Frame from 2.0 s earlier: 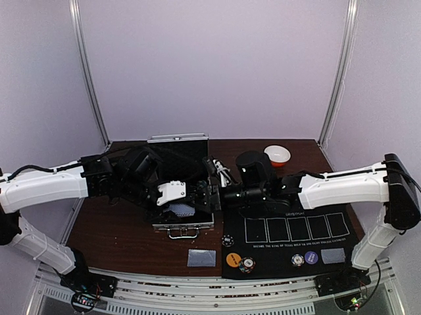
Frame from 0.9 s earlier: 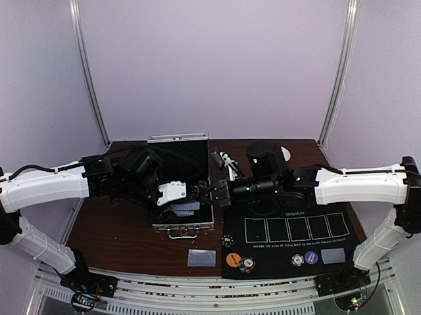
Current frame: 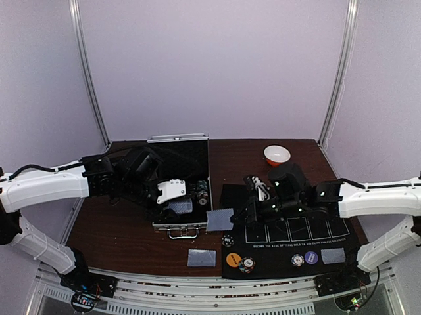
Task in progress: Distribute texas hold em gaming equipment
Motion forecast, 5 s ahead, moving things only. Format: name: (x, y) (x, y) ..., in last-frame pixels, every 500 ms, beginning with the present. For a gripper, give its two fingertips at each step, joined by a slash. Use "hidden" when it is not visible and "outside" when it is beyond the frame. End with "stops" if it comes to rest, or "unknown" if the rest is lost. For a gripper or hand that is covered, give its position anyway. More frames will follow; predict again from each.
blue-backed playing card: (220, 220) (201, 244) (196, 255) stops
blue-backed playing card: (178, 206) (177, 206) (177, 205) (177, 205) (177, 205) (176, 203) (177, 203) (181, 204) (191, 198) (263, 186) (311, 224)
right gripper: (231, 218)/(231, 220) (210, 242)/(211, 245) (205, 253)/(206, 256) (202, 232)/(202, 241) (199, 190)/(199, 202) (179, 195)/(180, 205) (179, 196)/(181, 205) (187, 199)/(187, 202) (198, 196)/(199, 199) (271, 185)/(272, 188) (317, 220)/(320, 222)

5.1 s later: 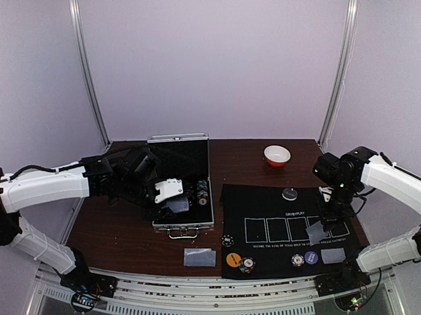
blue-backed playing card: (318, 232) (305, 177) (319, 220) (327, 233) (325, 236) (321, 237) (318, 241) (317, 246) (318, 247) stops
right gripper: (324, 228)/(327, 229) (312, 175)/(314, 178) (327, 218)/(329, 220) (333, 230)/(336, 232) (331, 233)/(334, 234) (328, 234)/(331, 235) (325, 239)/(327, 240) (322, 242)/(325, 244) (318, 242)/(323, 243) (310, 229)/(326, 227) (305, 241)/(317, 239)

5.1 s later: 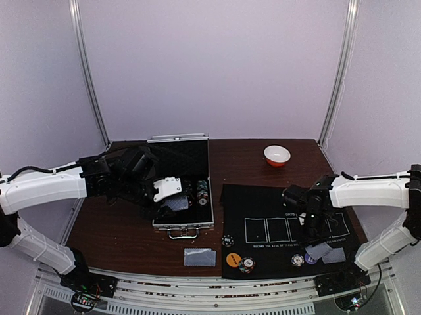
blue-backed playing card: (318, 250) (318, 250) (324, 250) (324, 247) (324, 246) (324, 246) (324, 246) (325, 246) (327, 247) stops
right gripper: (304, 245)/(314, 243) (305, 246)/(314, 244) (312, 245)/(319, 244) (314, 240)/(321, 238) (314, 238)/(322, 237) (319, 239)/(326, 240) (322, 238)/(329, 240) (317, 238)/(326, 239) (320, 244)/(331, 246) (324, 245)/(334, 247) (326, 245)/(336, 248)

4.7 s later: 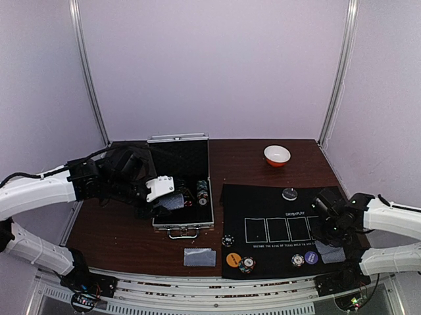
deck of blue-backed cards: (170, 202) (169, 202) (169, 202) (170, 202) (176, 200) (182, 202) (186, 194) (189, 195) (189, 196) stops
spade face card with blue back: (170, 201) (170, 201) (170, 201) (170, 201) (177, 199) (183, 201) (188, 193) (190, 194) (191, 195) (192, 196) (195, 196)
left gripper: (164, 198)/(167, 211) (164, 198)/(167, 210) (164, 198)/(167, 210) (164, 198)/(167, 211) (171, 196)/(174, 208) (177, 197)/(180, 209) (181, 189)/(185, 201) (183, 190)/(187, 202) (184, 191)/(187, 203) stops
right gripper: (325, 244)/(335, 247) (327, 246)/(336, 249) (329, 248)/(338, 251) (308, 181)/(307, 188) (233, 170)/(234, 173) (200, 180)/(202, 188) (189, 182)/(192, 194) (190, 186)/(192, 195) (193, 190)/(194, 194) (196, 192)/(196, 195) (199, 192)/(200, 195)

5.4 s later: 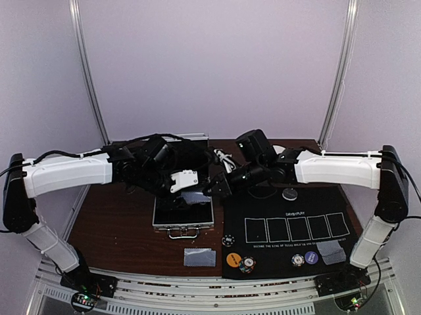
deck of blue-backed cards: (191, 198) (187, 195) (185, 194) stops
spade face card with blue back: (197, 196) (221, 181) (244, 202) (255, 226) stops
left gripper: (185, 194)/(187, 205) (182, 191)/(184, 202) (181, 190)/(182, 201) stops
right gripper: (203, 192)/(204, 194) (229, 180)/(230, 183) (247, 205)/(248, 208) (252, 232)/(253, 236) (254, 239)/(255, 243) (255, 240)/(255, 243) (254, 237)/(255, 244) (253, 230)/(254, 240) (235, 199)/(241, 210) (197, 178)/(199, 189) (188, 181)/(190, 192)

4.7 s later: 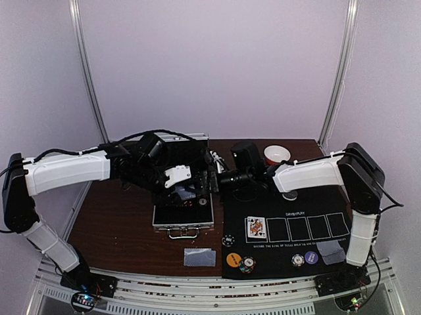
blue-backed playing card: (185, 192) (186, 191) (186, 191) (190, 191) (203, 188) (233, 177) (264, 195) (281, 222) hidden hidden hidden
right gripper: (188, 180)/(190, 192) (188, 182)/(190, 193) (189, 185)/(190, 193) (193, 189)/(194, 191) (205, 186)/(206, 189) (234, 177)/(236, 179) (264, 196)/(266, 199) (280, 227)/(281, 231) (280, 237)/(281, 241) (281, 238)/(281, 243) (281, 237)/(282, 245)

